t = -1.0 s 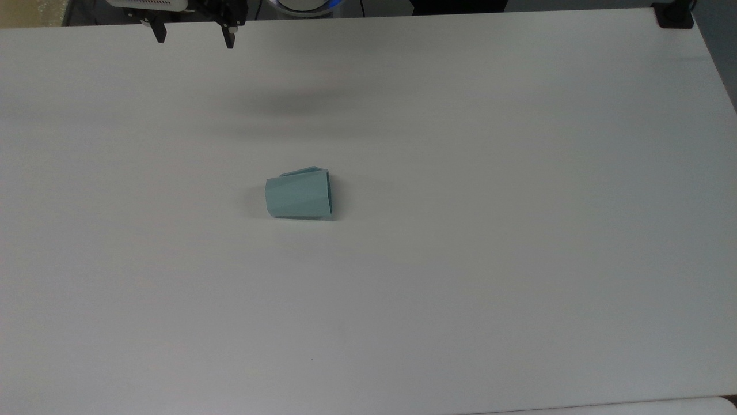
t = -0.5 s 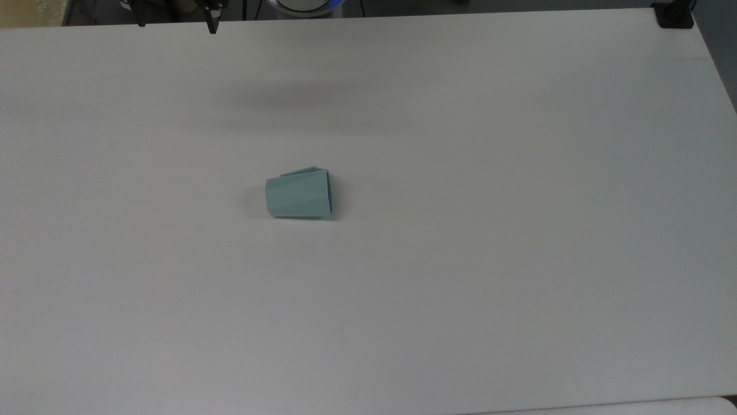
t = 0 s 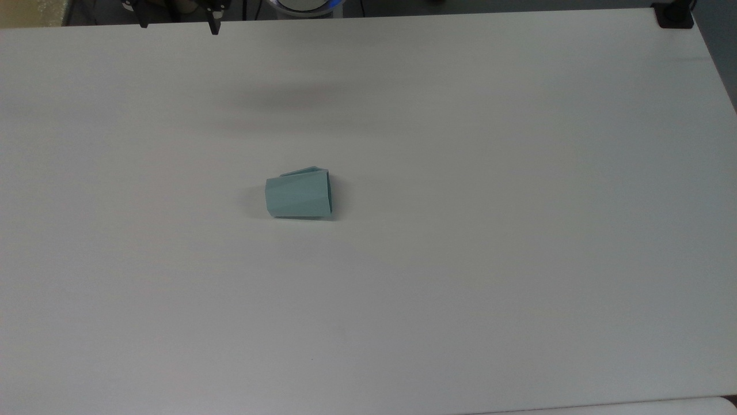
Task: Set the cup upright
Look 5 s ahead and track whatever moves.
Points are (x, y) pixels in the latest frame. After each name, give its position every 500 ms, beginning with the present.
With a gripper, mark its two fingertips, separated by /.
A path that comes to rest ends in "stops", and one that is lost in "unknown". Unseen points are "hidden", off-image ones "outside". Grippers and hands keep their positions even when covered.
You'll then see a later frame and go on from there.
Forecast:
teal faceted cup: (299, 194) (299, 194) (299, 194) (299, 194) (299, 194) (299, 194) (299, 194) (299, 194) (297, 194) (299, 182) (298, 149)
black two-finger gripper: (145, 27)/(215, 33) (210, 57)/(280, 67) (278, 101)/(342, 122) (341, 140)/(384, 167) (341, 167)/(371, 190) (321, 174)/(348, 196) (301, 180)/(320, 200) (297, 187)/(307, 196) (292, 185)/(298, 190) (283, 171)/(289, 175) (273, 140)/(279, 142)

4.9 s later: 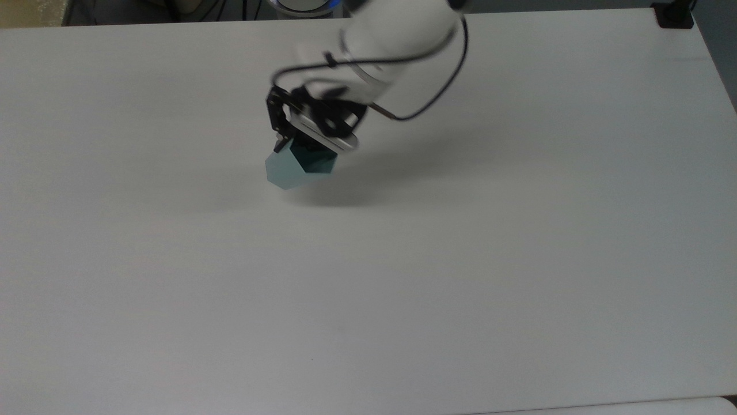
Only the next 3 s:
teal faceted cup: (301, 161) (289, 111) (286, 127) (286, 133) (286, 139) stops
black two-finger gripper: (276, 150)/(282, 153) (262, 108)/(268, 108) (260, 126)/(266, 126) (261, 132)/(267, 132) (261, 138)/(267, 138) (254, 139)/(273, 141) (239, 129)/(279, 138)

